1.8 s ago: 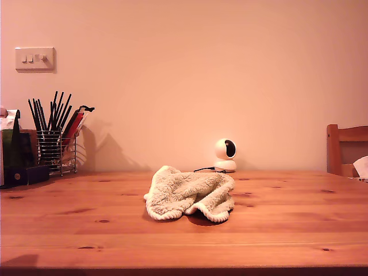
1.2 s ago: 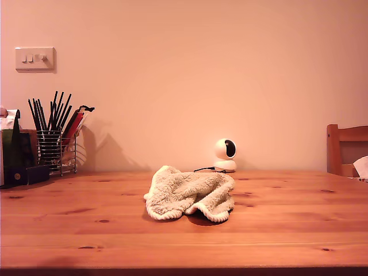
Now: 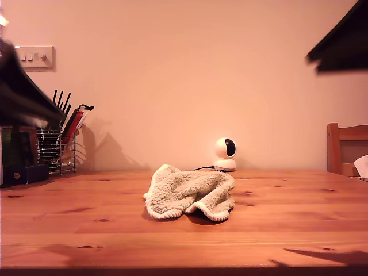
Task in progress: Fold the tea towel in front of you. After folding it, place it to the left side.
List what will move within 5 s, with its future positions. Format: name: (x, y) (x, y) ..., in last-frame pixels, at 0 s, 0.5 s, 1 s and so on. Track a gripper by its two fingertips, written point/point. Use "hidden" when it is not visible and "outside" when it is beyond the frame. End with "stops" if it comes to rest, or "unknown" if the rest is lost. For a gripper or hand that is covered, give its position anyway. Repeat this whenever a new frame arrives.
cream tea towel: (190, 194) (190, 194) (190, 194) (192, 194) (191, 190) (184, 178) (182, 173) (182, 160) (174, 124) (174, 116) (185, 108)
robot's left gripper: (58, 122)/(62, 116) (110, 161)/(129, 139) (139, 189)/(159, 172) (168, 192)/(184, 179) (184, 172)/(185, 172) (188, 109)/(189, 108) (190, 108)/(190, 107) (188, 95)/(188, 94) (191, 31)/(191, 30) (195, 21)/(195, 20) (203, 8)/(203, 7)
robot's right gripper: (309, 59)/(316, 67) (254, 91)/(265, 94) (236, 109)/(247, 107) (225, 153)/(234, 145) (218, 188)/(226, 173) (192, 192)/(204, 179) (175, 187)/(193, 180) (159, 133)/(175, 135) (169, 141)/(184, 140) (145, 122)/(163, 123) (161, 124)/(178, 123)

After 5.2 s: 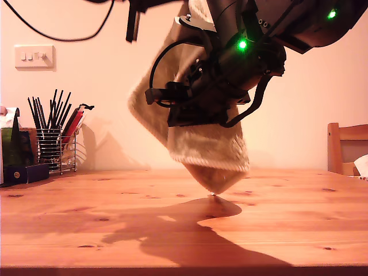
cream tea towel: (191, 105) (182, 113) (178, 119) (191, 115) (192, 114) (198, 111) (201, 111) (203, 109) (206, 102) (213, 123) (204, 121)
robot's left gripper: outside outside (187, 12)/(187, 11) (204, 5)/(205, 4) outside (204, 5)/outside (189, 37)/(199, 22) (176, 64)/(185, 49) (167, 105)/(175, 93) (154, 111)/(155, 111) (139, 77)/(139, 77)
robot's right gripper: (168, 125)/(178, 124) (164, 119)/(170, 119) (186, 29)/(207, 32) (186, 17)/(206, 18) (203, 29)/(206, 29) (213, 2)/(213, 2) (217, 12)/(218, 12) outside outside (245, 6)/(245, 6) (267, 35)/(267, 35)

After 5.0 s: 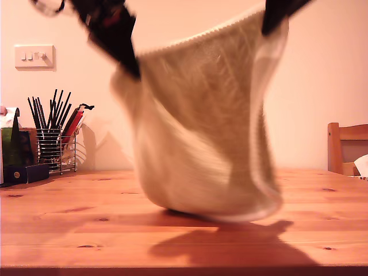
cream tea towel: (204, 121) (189, 124) (181, 126) (183, 148) (173, 184) (166, 206) (168, 211) (168, 209) (168, 199) (164, 202) (163, 210)
robot's left gripper: (139, 77)/(139, 77) (126, 67)/(126, 67) (128, 77)/(129, 77) (122, 105)/(123, 105) (96, 181)/(96, 181) (60, 211)/(60, 211) (50, 209)/(50, 209) (84, 197)/(85, 197) (99, 178)/(99, 178) (101, 179)/(103, 179) (89, 183)/(98, 185)
robot's right gripper: (267, 35)/(267, 35) (252, 67)/(252, 67) (239, 70)/(240, 70) (239, 113)/(239, 113) (257, 171)/(257, 171) (282, 208)/(283, 208) (306, 214)/(307, 214) (267, 190)/(267, 190) (258, 169)/(258, 169) (251, 198)/(252, 198) (242, 186)/(254, 183)

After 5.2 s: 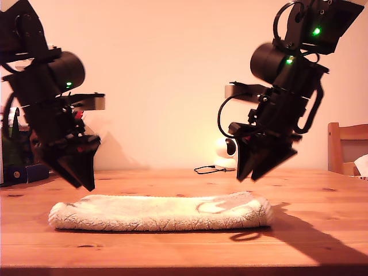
cream tea towel: (162, 213) (162, 214) (162, 214) (163, 215) (167, 218) (164, 224) (158, 224) stops
robot's left gripper: (80, 185)/(91, 188) (118, 193)/(119, 193) (118, 208)/(119, 208) (111, 222)/(111, 222) (117, 214)/(118, 214) (141, 207)/(142, 207) (149, 204)/(149, 204) (131, 193)/(132, 193) (153, 168)/(153, 168) (130, 134)/(130, 134) (102, 202)/(102, 203)
robot's right gripper: (240, 179)/(252, 178) (226, 175)/(227, 175) (219, 192)/(219, 192) (222, 209)/(222, 209) (224, 219)/(224, 219) (179, 238)/(179, 238) (166, 236)/(167, 236) (202, 191)/(203, 191) (211, 177)/(212, 177) (224, 131)/(225, 131) (265, 165)/(266, 165)

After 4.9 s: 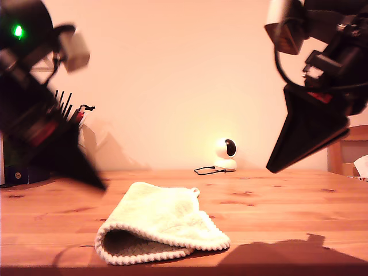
cream tea towel: (159, 224) (159, 224) (160, 224) (162, 226) (171, 231) (175, 236) (182, 210) (189, 184) (187, 177) (198, 185) (192, 167)
robot's left gripper: (110, 180)/(110, 180) (110, 211)/(105, 221) (111, 234)/(97, 268) (130, 253)/outside (140, 268)/outside (129, 270)/(128, 272) (164, 177)/(164, 177) (179, 136)/(180, 135) (171, 137)/(172, 137) (157, 147)/(160, 147) (147, 138)/(149, 140)
robot's right gripper: (264, 166)/(265, 166) (257, 153)/(258, 153) (252, 148)/(253, 148) (251, 148)/(253, 148) (250, 146)/(252, 147) (250, 146)/(251, 146) (220, 148)/(226, 151) (197, 162)/(206, 153) (200, 168)/(203, 164) (209, 177)/(210, 176) (212, 178)/(212, 177)

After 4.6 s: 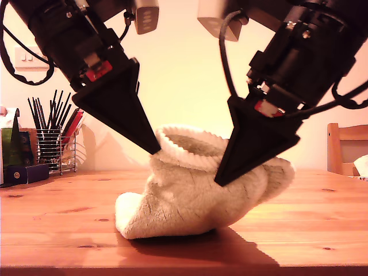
cream tea towel: (201, 187) (189, 161) (192, 170) (188, 182) (168, 186) (165, 198) (165, 212) (166, 220) (166, 221) (136, 218) (87, 210)
robot's left gripper: (152, 148)/(156, 149) (148, 151)/(149, 152) (151, 204)/(152, 204) (117, 204)/(117, 204) (108, 200)/(108, 200) (121, 203)/(121, 203) (107, 194)/(107, 194) (146, 169)/(146, 169) (170, 209)/(170, 209) (169, 233)/(169, 233) (96, 219)/(96, 219)
robot's right gripper: (215, 183)/(216, 182) (199, 153)/(200, 153) (210, 137)/(211, 137) (200, 163)/(201, 163) (182, 183)/(183, 183) (168, 173)/(169, 173) (162, 169)/(170, 168) (175, 172)/(177, 172) (211, 128)/(211, 128) (220, 56)/(220, 56) (225, 64)/(225, 64)

